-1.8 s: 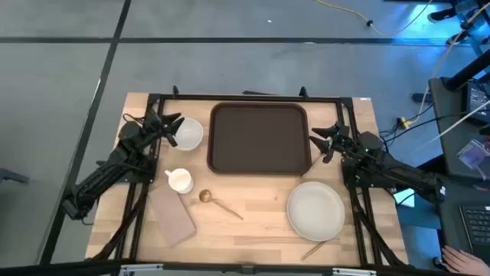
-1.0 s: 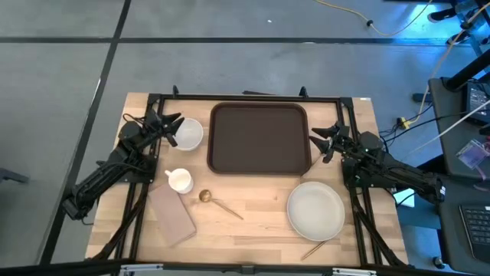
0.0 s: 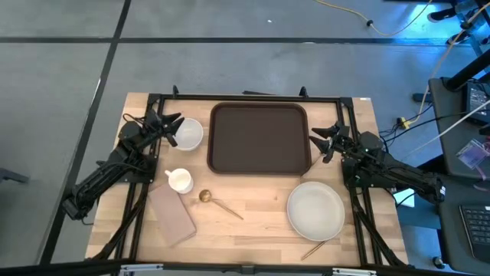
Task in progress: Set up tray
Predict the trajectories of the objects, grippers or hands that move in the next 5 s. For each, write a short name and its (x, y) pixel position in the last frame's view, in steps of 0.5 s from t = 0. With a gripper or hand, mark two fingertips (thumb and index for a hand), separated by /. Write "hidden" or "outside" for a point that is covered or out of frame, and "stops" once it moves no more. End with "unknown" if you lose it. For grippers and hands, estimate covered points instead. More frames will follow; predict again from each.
robot's left gripper: (182, 114)/(185, 118) (182, 114)/(185, 118) (182, 114)/(185, 118) (182, 114)/(185, 118) (182, 115)/(185, 118) (165, 104)/(165, 113) (184, 112)/(184, 121) (190, 144)/(191, 152) (176, 162)/(180, 170) (181, 160)/(185, 168) (184, 164)/(184, 173)
robot's right gripper: (309, 136)/(312, 129) (309, 136)/(312, 129) (309, 136)/(312, 129) (311, 131)/(315, 124) (311, 131)/(315, 124) (314, 125)/(319, 120) stops

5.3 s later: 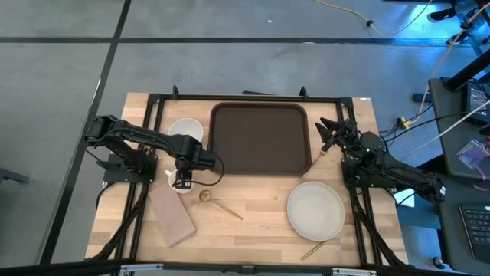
white cup: (180, 180) (183, 181) (195, 174) (207, 153) (215, 125) (220, 115) (223, 115) stops
hand on the left: outside outside outside outside (184, 255)/(178, 250) (190, 254)/(184, 249) (200, 251)/(192, 248) (206, 249)/(197, 248) (209, 250)/(201, 248) (209, 248)/(201, 248) outside
robot's left gripper: (185, 165)/(184, 174) (188, 168)/(188, 172) (188, 171)/(188, 171) (215, 115)/(215, 115) (221, 102)/(221, 102) (221, 104)/(221, 104) (226, 103)/(226, 103) (226, 104)/(226, 104) (228, 106)/(228, 106) (228, 103)/(228, 107) (229, 97)/(228, 104)

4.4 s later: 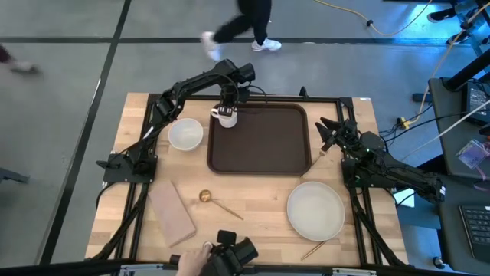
white plate: (316, 211) (316, 211) (316, 211) (316, 211) (316, 211) (316, 211) (316, 211) (316, 211) (316, 211) (310, 212) (285, 188)
robot's left gripper: (228, 104)/(228, 107) (229, 99)/(228, 106) (240, 85)/(240, 90) (243, 79)/(242, 84) (211, 75)/(212, 78) (187, 98)/(188, 101) (185, 111)/(185, 113) stops
robot's right gripper: (316, 122)/(320, 118) (316, 122)/(320, 118) (313, 128)/(315, 124) (319, 135)/(324, 131) (309, 129)/(315, 124) (308, 148)/(314, 142) (319, 176)/(324, 169) (320, 185)/(326, 179) (323, 191)/(327, 185) (322, 191)/(322, 190) (298, 177)/(298, 177)

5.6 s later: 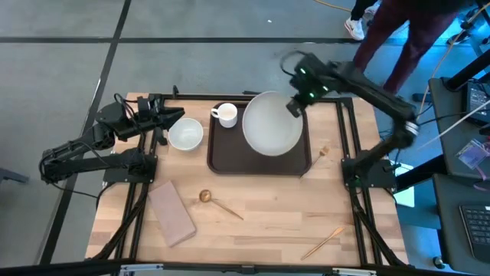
white plate: (273, 123) (272, 130) (271, 136) stops
robot's left gripper: (185, 109)/(186, 112) (185, 109)/(186, 112) (185, 111)/(186, 113) (185, 111)/(186, 113) (185, 111)/(186, 113) (185, 111)/(186, 113) (188, 112)/(189, 115) (188, 113)/(189, 116) (189, 113)/(190, 118) (189, 104)/(194, 112) (167, 114)/(176, 118)
robot's right gripper: (290, 106)/(290, 106) (281, 112)/(281, 112) (282, 119)/(282, 119) (283, 120)/(283, 119) (283, 119)/(284, 119) (283, 119)/(285, 117) (285, 107)/(288, 103) (276, 128)/(277, 124) (293, 129)/(294, 125) stops

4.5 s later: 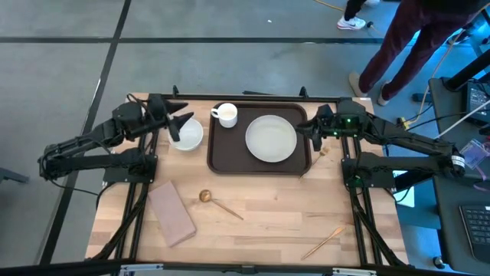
white bowl: (185, 134) (185, 134) (185, 134) (185, 134) (189, 124) (193, 114) (235, 114) (263, 119) (270, 130) stops
robot's left gripper: (189, 104)/(194, 112) (167, 114)/(176, 118) (170, 120)/(177, 124) (174, 123)/(180, 127) (177, 125)/(177, 126) (183, 106)/(183, 106) (222, 87)/(222, 87) (261, 105)/(261, 105) (264, 122)/(264, 122) (263, 124)/(263, 124) (259, 124)/(261, 127)
robot's right gripper: (295, 130)/(296, 126) (295, 128)/(296, 124) (295, 128)/(296, 124) (295, 128)/(296, 124) (295, 128)/(296, 124) (295, 128)/(296, 125) (295, 128)/(296, 125) (301, 138)/(303, 135) stops

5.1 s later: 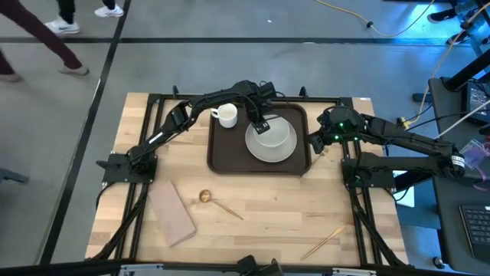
robot's left gripper: (258, 125)/(259, 128) (260, 126)/(262, 129) (263, 124)/(265, 127) (265, 115)/(267, 119) (247, 83)/(250, 90) (218, 122)/(218, 122) (227, 138)/(227, 138) (226, 131)/(226, 131) (226, 119)/(226, 119) (226, 118)/(226, 118) (226, 125)/(227, 126)
robot's right gripper: (303, 140)/(306, 138) (303, 140)/(306, 138) (303, 140)/(306, 138) (303, 140)/(306, 137) (303, 140)/(306, 137) (298, 133)/(300, 130) (292, 129)/(294, 126) (289, 131)/(292, 128) stops

